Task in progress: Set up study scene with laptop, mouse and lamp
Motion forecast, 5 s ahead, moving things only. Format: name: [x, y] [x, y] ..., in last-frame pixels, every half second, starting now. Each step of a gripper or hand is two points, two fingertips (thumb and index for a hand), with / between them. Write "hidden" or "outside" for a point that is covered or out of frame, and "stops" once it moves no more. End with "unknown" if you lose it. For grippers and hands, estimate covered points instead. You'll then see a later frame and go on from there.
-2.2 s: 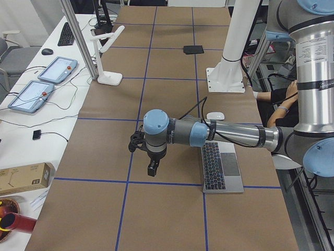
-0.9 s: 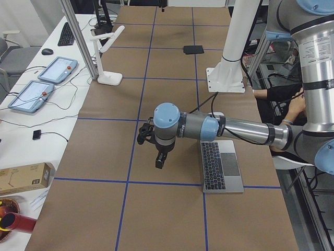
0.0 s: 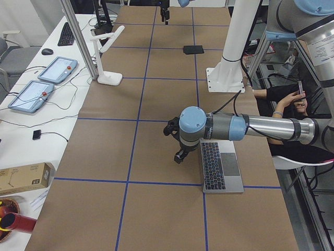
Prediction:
grey open laptop: [220, 165] [220, 165] [220, 165] [220, 165] [220, 165] [220, 165] [220, 165] [221, 164] [223, 162] [220, 158] [214, 154]
human hand on the left: [297, 92]/[304, 95] [292, 89]/[300, 90] [290, 90]/[297, 90] [290, 90]/[295, 91] stops
human hand on the right: [303, 93]/[295, 103] [309, 97]/[297, 103] [309, 98]/[300, 103] [309, 99]/[301, 103] [310, 100]/[302, 103] [312, 101]/[303, 103] [313, 101]/[305, 103] [313, 101]/[306, 103] [312, 100]/[305, 103] stops
robot's left gripper: [181, 160]/[193, 146] [188, 154]/[202, 142] [190, 149]/[205, 139] [191, 146]/[206, 137] [192, 143]/[207, 137] [192, 140]/[205, 137] [194, 139]/[204, 137] [196, 139]/[204, 138] [201, 138]/[202, 138] [201, 135]/[202, 135] [196, 130]/[197, 130]

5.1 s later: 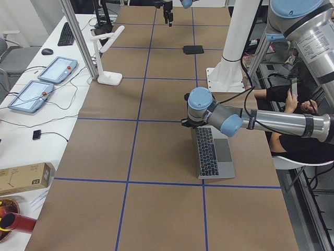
grey open laptop: [212, 152] [193, 142] [175, 129] [159, 114] [149, 104] [148, 100] [146, 97] [145, 95] [144, 95] stops
human hand on the right: [311, 100]/[303, 104] outside outside outside [302, 96]/[296, 94] [302, 96]/[296, 93] [301, 96]/[296, 92] [301, 96]/[296, 91] [301, 97]/[297, 90] stops
robot's left gripper: [194, 127]/[195, 127] [176, 117]/[177, 117] [156, 96]/[157, 96] [143, 78]/[144, 78] [137, 71]/[138, 71] [132, 65]/[133, 65] [134, 65]/[135, 65] [134, 66]/[134, 67] [133, 69]/[134, 69] [131, 66]/[137, 67] [132, 61]/[144, 62]

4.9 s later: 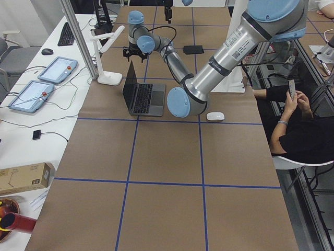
human hand on the right: [299, 98]/[295, 92] [300, 98]/[295, 92] [302, 96]/[298, 90] [304, 94]/[302, 88] [303, 94]/[300, 89] [301, 96]/[296, 92] stops
robot's left gripper: [130, 62]/[141, 63] [143, 65]/[157, 63] [156, 83]/[165, 75] [166, 96]/[171, 85] [168, 99]/[173, 88] stops
robot's right gripper: [170, 24]/[168, 21] [177, 30]/[176, 27] [186, 38]/[184, 34] [191, 41]/[190, 36] [197, 43]/[195, 39] [198, 45]/[196, 42] [198, 45]/[196, 42] [198, 46]/[197, 43] [199, 46]/[198, 44] stops

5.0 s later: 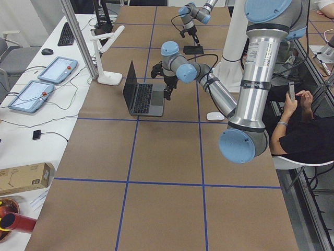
black mouse pad: [193, 50] [193, 50] [192, 50] [191, 50] [182, 44] [172, 38] [162, 33] [153, 35] [150, 44] [151, 55] [151, 66]
robot's left gripper: [169, 100]/[175, 89] [169, 100]/[175, 89] [169, 99]/[175, 89] [169, 99]/[175, 88] [169, 98]/[175, 88] [169, 100]/[175, 89] [171, 103]/[176, 92] [172, 105]/[175, 94] [173, 108]/[176, 96] stops
robot's right gripper: [200, 46]/[199, 45] [200, 46]/[199, 45] [199, 46]/[199, 46] [198, 45]/[198, 45] [190, 40]/[190, 40] [179, 33]/[179, 33] [169, 26]/[169, 26] [160, 30]/[160, 30] [154, 32]/[154, 32] stops

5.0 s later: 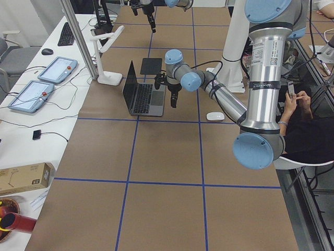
human hand on the left: [287, 93]/[295, 95] [288, 93]/[295, 95] [289, 93]/[296, 95] [288, 93]/[295, 95] [288, 93]/[295, 95] [287, 93]/[295, 95] [287, 93]/[295, 97] [286, 93]/[294, 97] [285, 93]/[291, 96] [285, 94]/[289, 95] [284, 93]/[288, 95]
robot's left gripper: [174, 107]/[176, 95] [176, 108]/[177, 96] [185, 113]/[187, 102] [198, 115]/[198, 104] [210, 119]/[210, 108] [213, 118]/[213, 108] [213, 118]/[213, 108] [214, 119]/[213, 109] stops
robot's right gripper: [155, 33]/[154, 31] [156, 33]/[153, 27] [158, 32]/[154, 27] [159, 32]/[156, 27] stops

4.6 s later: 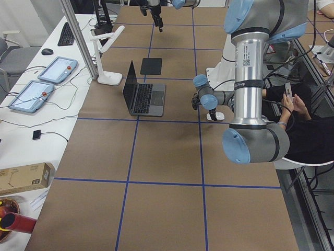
white computer mouse: [215, 116] [215, 116] [215, 116] [215, 115] [215, 113] [215, 109] [206, 103] [197, 96] [185, 86] [172, 77] [163, 70]
robot's left gripper: [216, 120]/[215, 110] [216, 121]/[215, 111] [216, 119]/[216, 111] [216, 119]/[216, 111] [217, 117]/[216, 110] [216, 113]/[215, 106] [211, 111]/[210, 103] [198, 100]/[198, 93] [183, 90]/[184, 83] [170, 81]/[171, 74] [163, 71]/[164, 65]
robot's right gripper: [161, 32]/[157, 27] [161, 32]/[157, 27] [161, 32]/[157, 27] [161, 32]/[157, 27] [161, 32]/[157, 27] [160, 30]/[156, 25] [153, 21]/[150, 16] [152, 12]/[149, 7] [152, 9]/[150, 4] stops

